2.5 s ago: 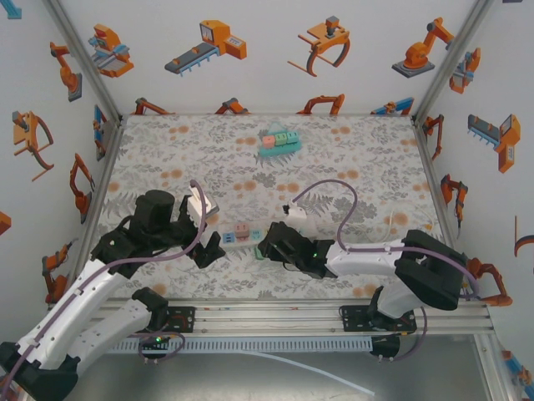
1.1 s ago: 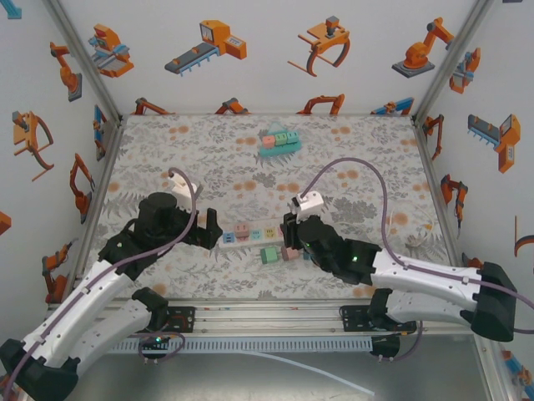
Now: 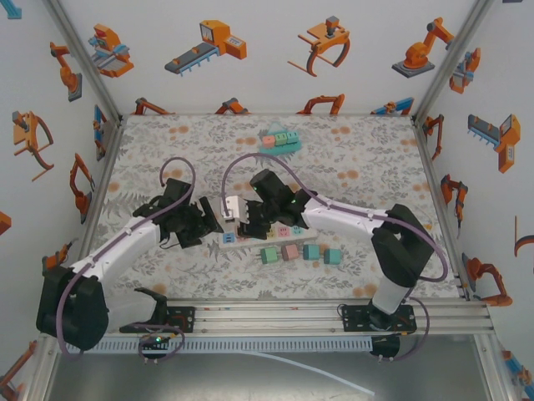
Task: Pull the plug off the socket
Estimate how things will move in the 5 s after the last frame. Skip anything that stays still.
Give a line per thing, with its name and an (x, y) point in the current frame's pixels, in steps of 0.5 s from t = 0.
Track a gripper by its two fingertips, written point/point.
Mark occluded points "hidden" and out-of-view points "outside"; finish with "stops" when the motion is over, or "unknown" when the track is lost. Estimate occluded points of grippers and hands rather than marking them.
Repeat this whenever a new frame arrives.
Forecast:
pink plug: (242, 230) (242, 230) (242, 230) (242, 229) (241, 224) (242, 216) (270, 200) (338, 216) (358, 253) (349, 256) (345, 256)
robot's left gripper: (197, 228)/(215, 219) (202, 232)/(219, 225) (209, 232)/(225, 226) (209, 231)/(226, 226) (209, 231)/(226, 226) (209, 228)/(226, 225) (211, 197)/(228, 196) (216, 192)/(232, 204) (227, 207)/(237, 229) (230, 209)/(240, 234) (229, 209)/(240, 233)
robot's right gripper: (235, 233)/(235, 217) (232, 231)/(232, 219) (232, 231)/(232, 222) (232, 230)/(231, 222) (232, 228)/(232, 219) (234, 215)/(235, 206) (266, 188)/(273, 183) (348, 202)/(354, 206) (369, 238)/(376, 244) (356, 240)/(363, 246) (352, 240)/(359, 246)

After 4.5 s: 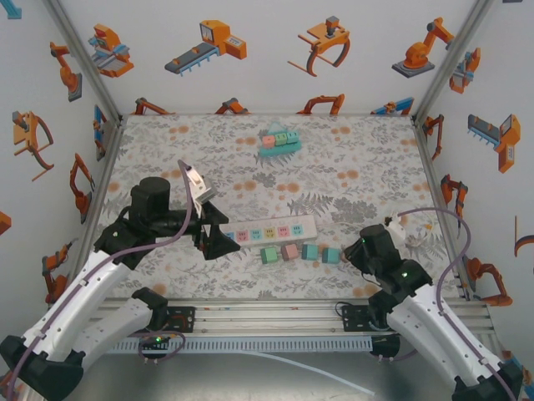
teal triangular socket: (279, 142) (279, 142) (279, 142) (279, 142) (279, 142) (279, 142) (269, 159) (257, 180) (256, 184) (255, 187) (255, 188)
teal plug: (292, 137) (292, 137) (292, 137) (292, 137) (292, 137) (292, 137) (282, 157) (270, 180) (269, 184) (267, 189) (267, 190)
green plug: (280, 139) (280, 139) (280, 139) (280, 139) (280, 139) (280, 139) (270, 157) (257, 179) (255, 183) (253, 187) (253, 188)
salmon pink plug: (268, 141) (268, 141) (268, 141) (268, 141) (268, 141) (268, 141) (256, 158) (243, 178) (241, 182) (240, 186) (239, 186)
robot's left gripper: (230, 209)/(240, 234) (229, 209)/(240, 233) (229, 209)/(240, 232) (228, 206)/(241, 229) (219, 196)/(239, 216) (205, 195)/(228, 213) (200, 194)/(225, 210) (198, 178)/(225, 191) (211, 149)/(237, 147) (230, 151)/(254, 150) (241, 166)/(262, 165)
robot's right gripper: (356, 240)/(363, 246) (352, 240)/(359, 246) (354, 242)/(364, 251) (352, 192)/(366, 197) (302, 99)/(315, 104) (296, 117)/(306, 124) (288, 132)/(296, 137) (270, 162)/(279, 165) (271, 163)/(283, 165) (277, 169)/(287, 160) (258, 192)/(261, 179)

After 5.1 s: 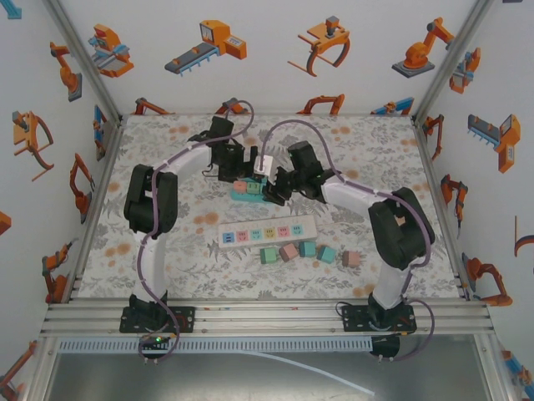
teal plug: (267, 190) (265, 190) (264, 190) (263, 191) (262, 191) (262, 191) (262, 190) (261, 184) (259, 177) (273, 160) (322, 188)
robot's left gripper: (242, 170)/(261, 169) (238, 177)/(256, 175) (238, 178)/(255, 175) (235, 180)/(252, 177) (235, 182)/(251, 179) (234, 182)/(251, 179) (234, 183)/(251, 180) (234, 184)/(251, 180) (234, 183)/(251, 180) (230, 167)/(249, 164) (236, 149)/(251, 155)
robot's right gripper: (257, 192)/(260, 179) (255, 193)/(256, 180) (255, 194)/(256, 185) (253, 192)/(253, 183) (253, 192)/(253, 184) (253, 192)/(253, 184) (253, 191)/(254, 183) (252, 192)/(253, 183) (248, 179)/(250, 170) (268, 143)/(276, 142) (326, 163)/(333, 169)

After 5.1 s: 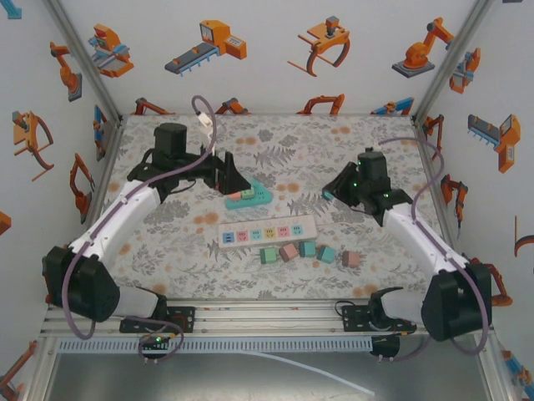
teal plug: (329, 193) (332, 218) (335, 233) (335, 231) (338, 231) stops
robot's left gripper: (235, 160)/(250, 172) (248, 184)/(252, 207) (252, 187)/(254, 211) (252, 187)/(255, 210) (240, 172)/(254, 192) (218, 147)/(240, 148) (216, 156)/(236, 148) (219, 171)/(235, 164) (225, 183)/(241, 177) stops
robot's right gripper: (335, 176)/(342, 181) (342, 215)/(349, 220) (338, 219)/(345, 224) (343, 222)/(353, 229) (335, 183)/(347, 186) (282, 165)/(289, 154) (247, 181)/(248, 165) (240, 195)/(239, 182) (239, 193)/(238, 184) stops

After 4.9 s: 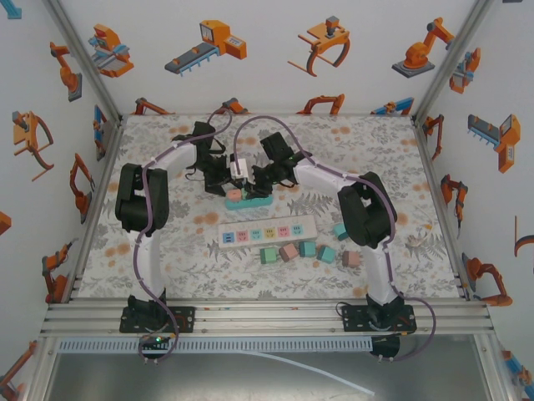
green plug: (248, 193) (250, 196) (251, 197) (252, 197) (257, 193) (265, 184) (276, 198) (288, 228) (301, 257) (306, 265) (309, 267)
robot's left gripper: (227, 184)/(242, 180) (228, 187)/(243, 182) (228, 188)/(244, 184) (229, 189)/(244, 185) (229, 190)/(244, 186) (228, 189)/(244, 184) (228, 150)/(243, 146) (232, 172)/(245, 189) (239, 190)/(247, 214) (239, 193)/(248, 215) (236, 190)/(247, 211)
robot's right gripper: (239, 194)/(239, 186) (242, 199)/(241, 191) (242, 199)/(241, 190) (241, 197)/(241, 189) (242, 198)/(240, 189) (246, 186)/(250, 178) (290, 176)/(298, 177) (317, 229)/(324, 232) (309, 245)/(314, 249) (312, 250)/(319, 255) (318, 251)/(328, 257)

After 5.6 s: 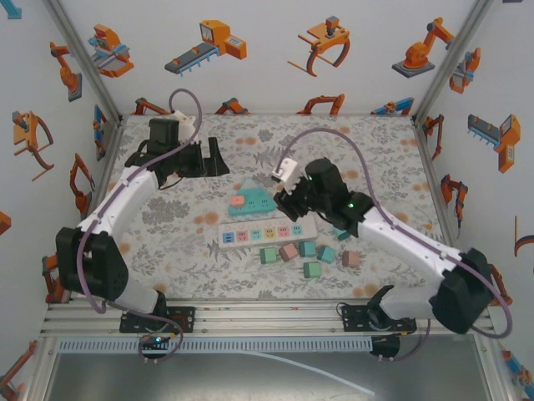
salmon pink plug: (237, 201) (237, 201) (237, 201) (236, 201) (234, 199) (234, 202) (232, 204) (231, 203) hidden hidden (233, 190)
robot's left gripper: (203, 158)/(227, 157) (216, 162)/(237, 155) (223, 174)/(241, 168) (231, 184)/(249, 180) (230, 187)/(246, 184) (230, 191)/(245, 188) (230, 194)/(244, 191) (230, 194)/(244, 191) (231, 195)/(245, 191) (231, 194)/(244, 191) (223, 170)/(239, 167)
robot's right gripper: (272, 197)/(282, 183) (242, 202)/(241, 185) (235, 208)/(234, 193) (231, 203)/(229, 191) (229, 202)/(228, 193) (228, 206)/(227, 197) (226, 209)/(225, 200) (227, 208)/(227, 199) (229, 211)/(228, 202) (222, 196)/(223, 186) (242, 183)/(250, 178)

